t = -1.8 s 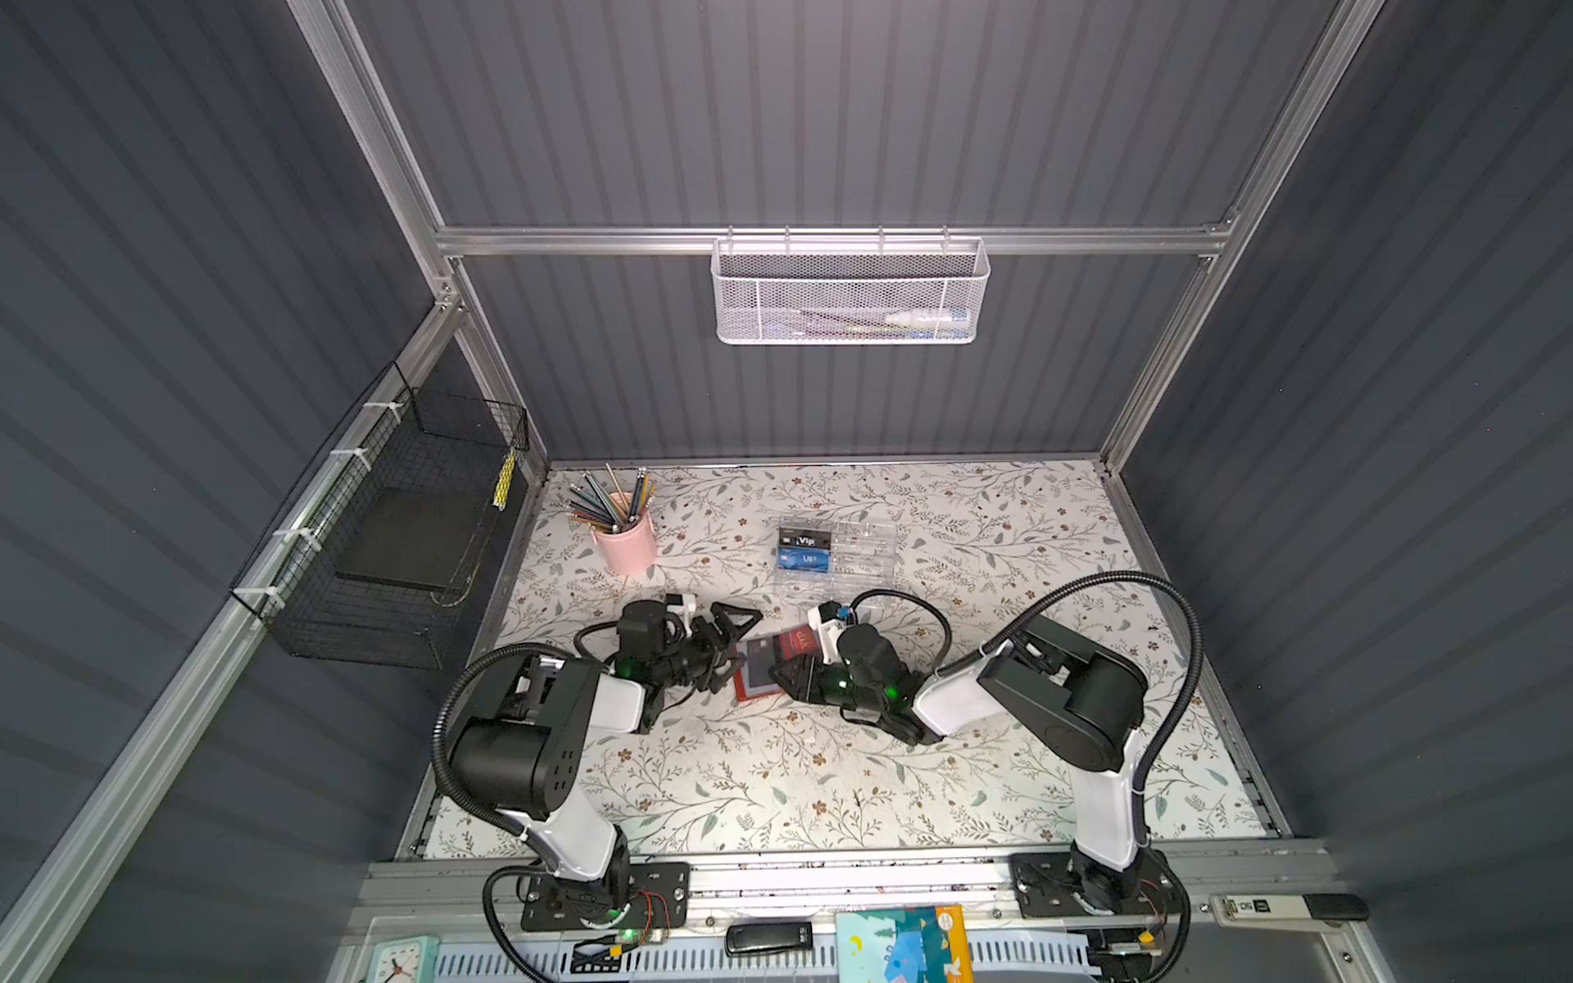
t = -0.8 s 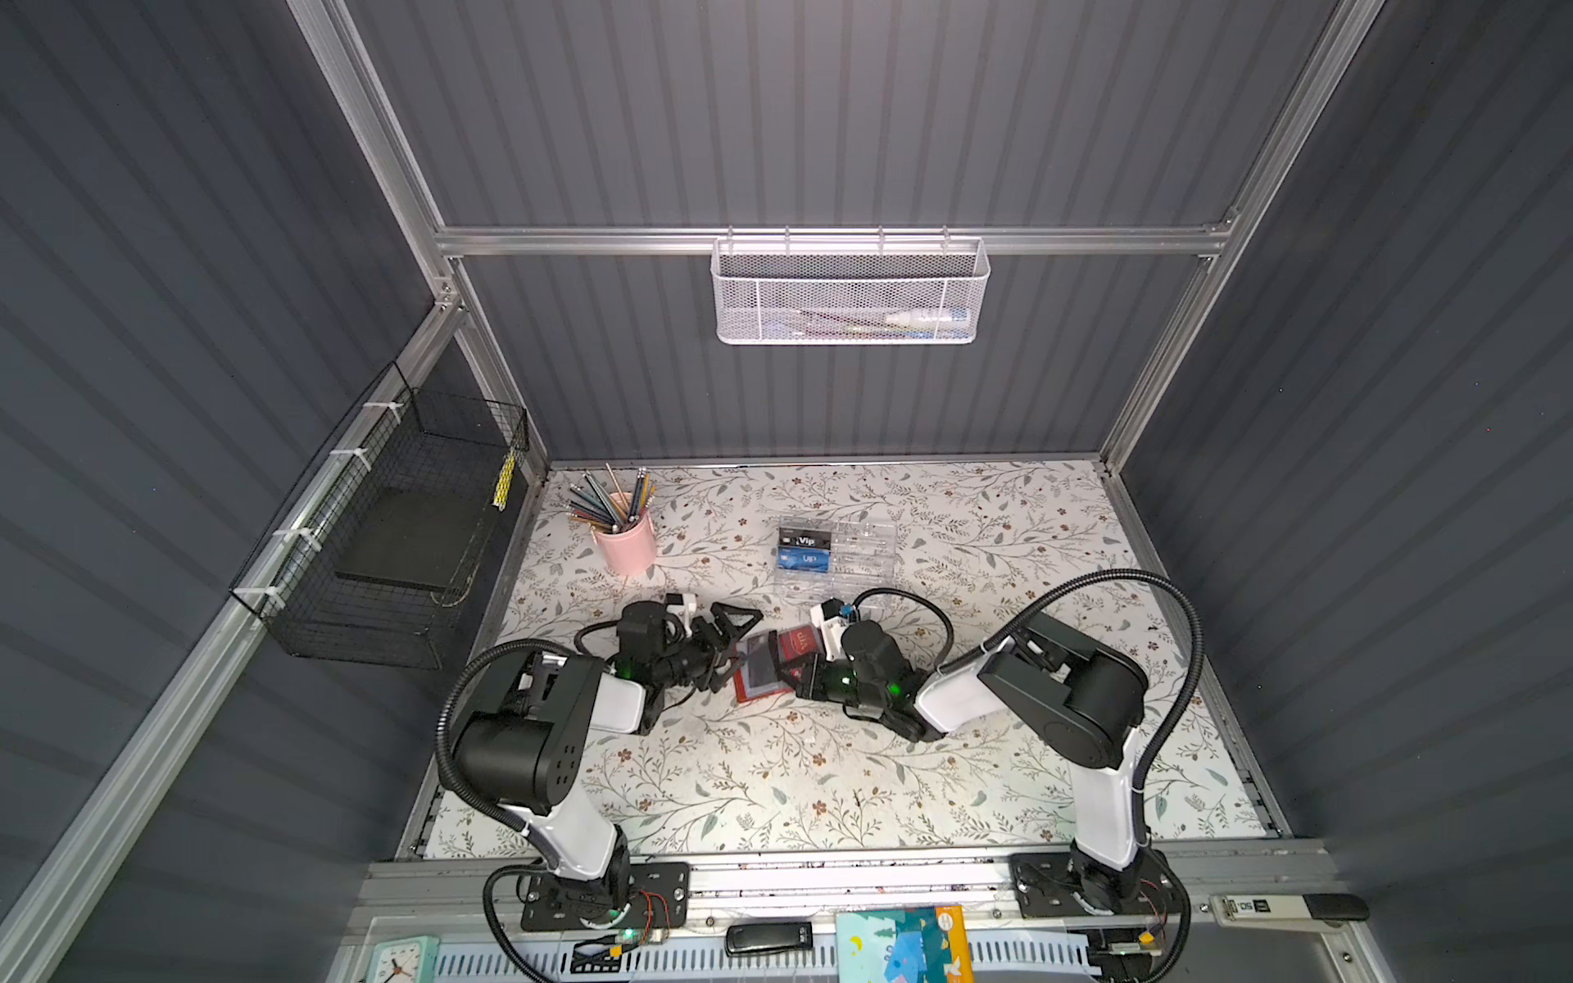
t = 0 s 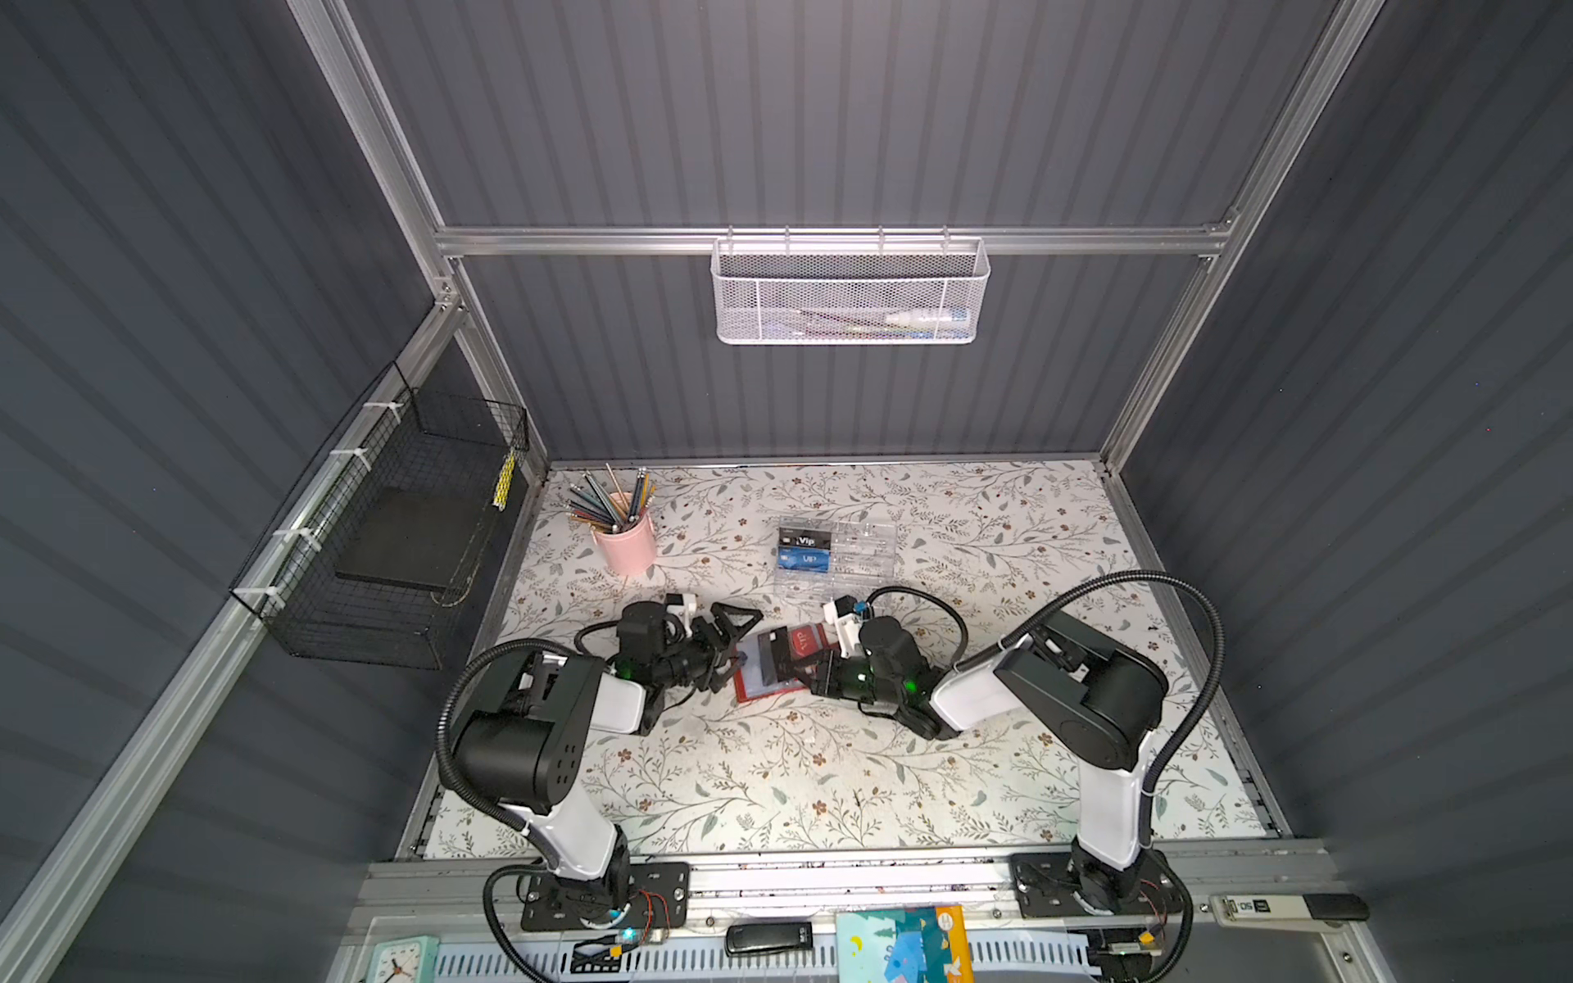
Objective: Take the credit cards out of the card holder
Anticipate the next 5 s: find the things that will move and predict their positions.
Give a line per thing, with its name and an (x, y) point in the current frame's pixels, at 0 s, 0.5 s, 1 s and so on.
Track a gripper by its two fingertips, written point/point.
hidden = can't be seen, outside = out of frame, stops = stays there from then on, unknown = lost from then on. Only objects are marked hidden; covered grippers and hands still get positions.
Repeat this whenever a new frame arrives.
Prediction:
black credit card: (777, 654) (782, 651) (793, 611) (809, 582) (839, 554) (853, 537) stops
robot's left gripper: (746, 655)/(761, 616) (743, 661)/(761, 621) (739, 656)/(758, 616) (741, 644)/(759, 605) (765, 634)/(784, 596) (777, 605)/(795, 567) stops
robot's right gripper: (789, 668)/(790, 668) (795, 666)/(796, 666) (804, 635)/(805, 634) (826, 584)/(827, 583) (862, 558)/(863, 557) (874, 537)/(875, 535) stops

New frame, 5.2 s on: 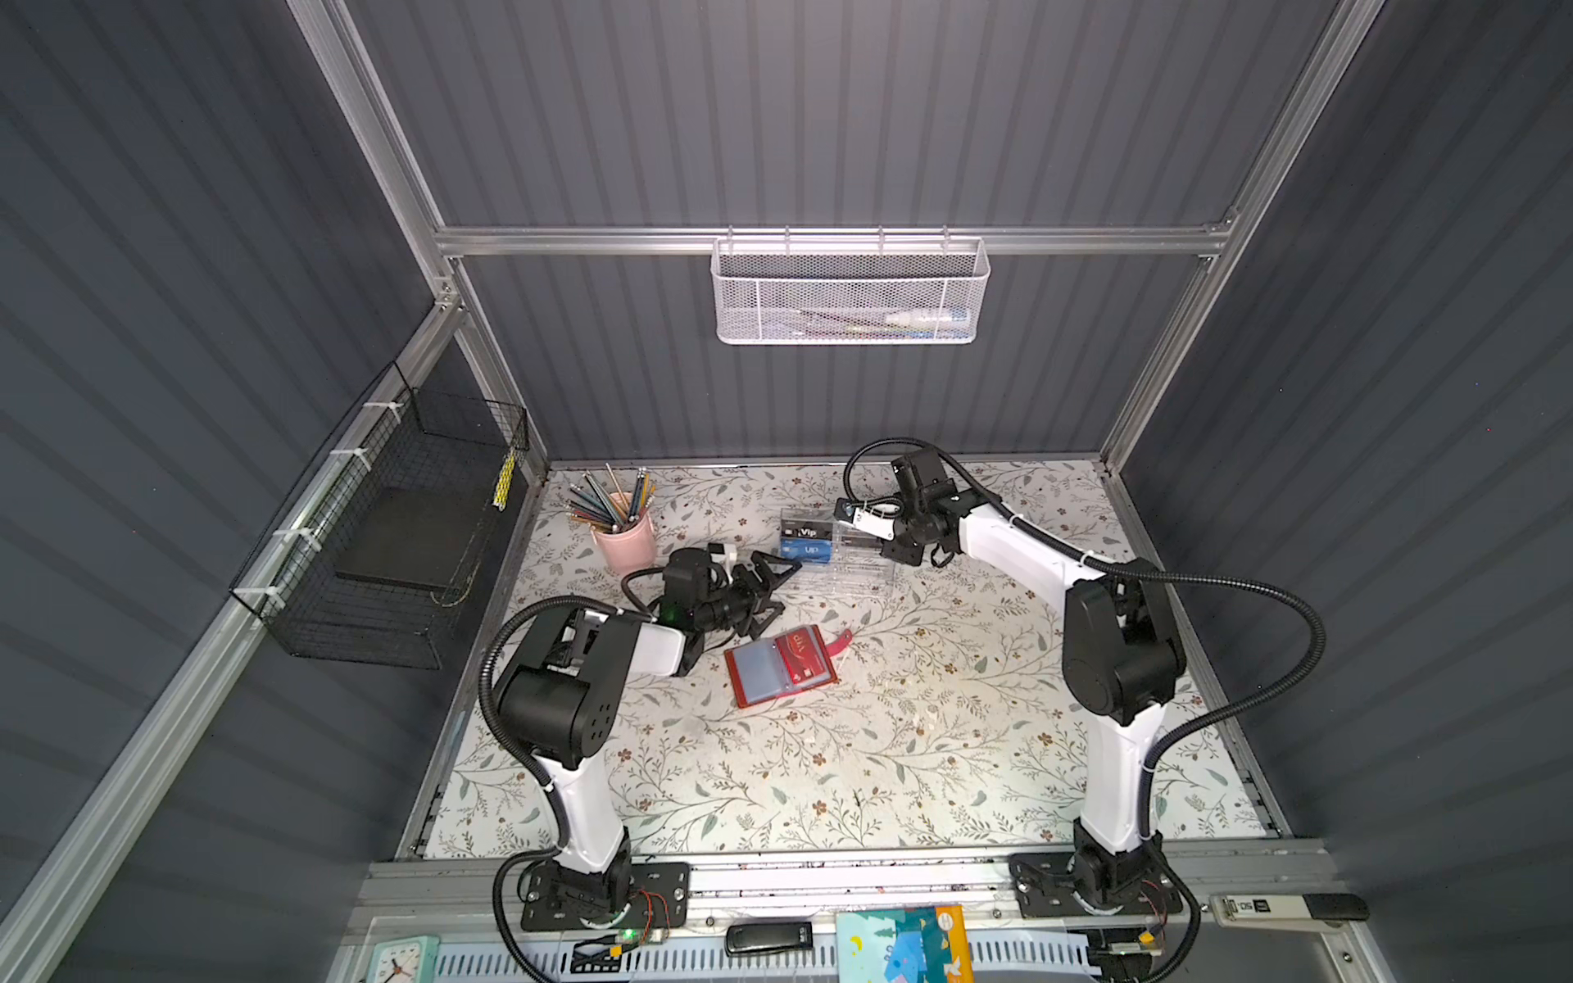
robot's right gripper: (880, 541)/(882, 530) (875, 539)/(881, 520) (867, 536)/(898, 485) (852, 556)/(897, 549) (823, 557)/(860, 563) (820, 523)/(857, 530) (821, 543)/(858, 549) (821, 536)/(859, 542) (825, 516)/(863, 522) (831, 522)/(871, 527) (885, 504)/(926, 515)

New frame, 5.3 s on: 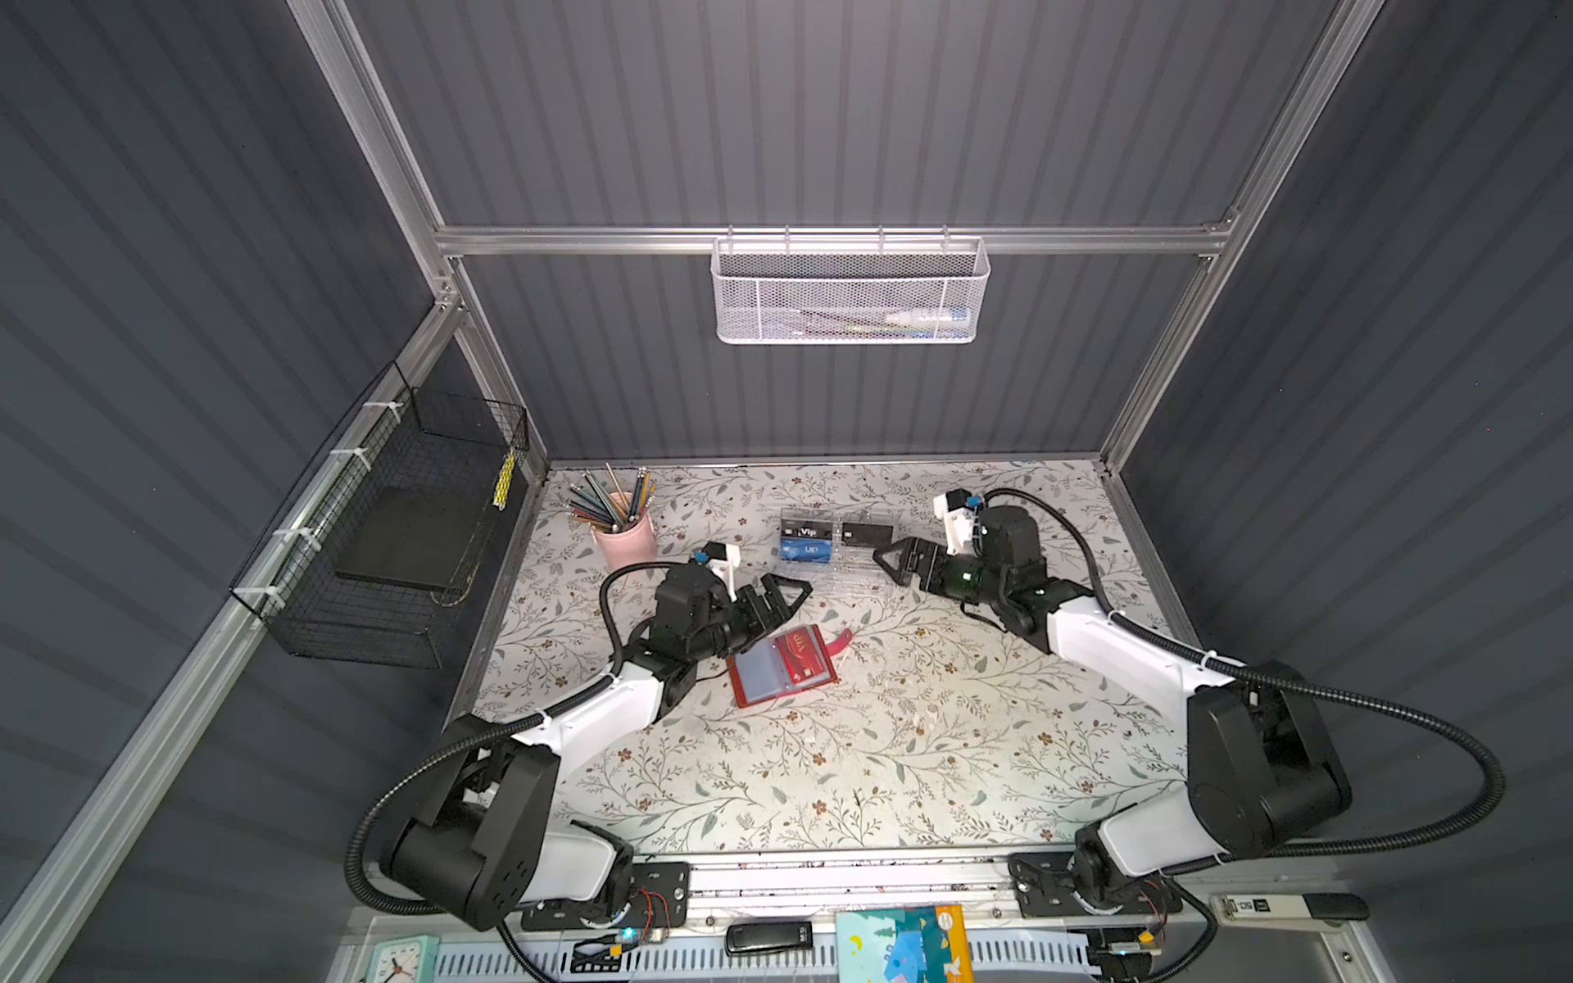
robot's left gripper: (778, 614)/(810, 588) (762, 661)/(797, 635) (750, 669)/(776, 634) (757, 666)/(779, 629) (761, 658)/(781, 621) (762, 658)/(784, 621) (762, 657)/(785, 622) (764, 655)/(783, 628) (758, 658)/(780, 633) stops
robot's right gripper: (876, 553)/(913, 564) (826, 634)/(867, 633) (798, 654)/(837, 657) (791, 663)/(824, 666) (794, 663)/(817, 666) (801, 662)/(812, 663) (803, 662)/(808, 662) stops

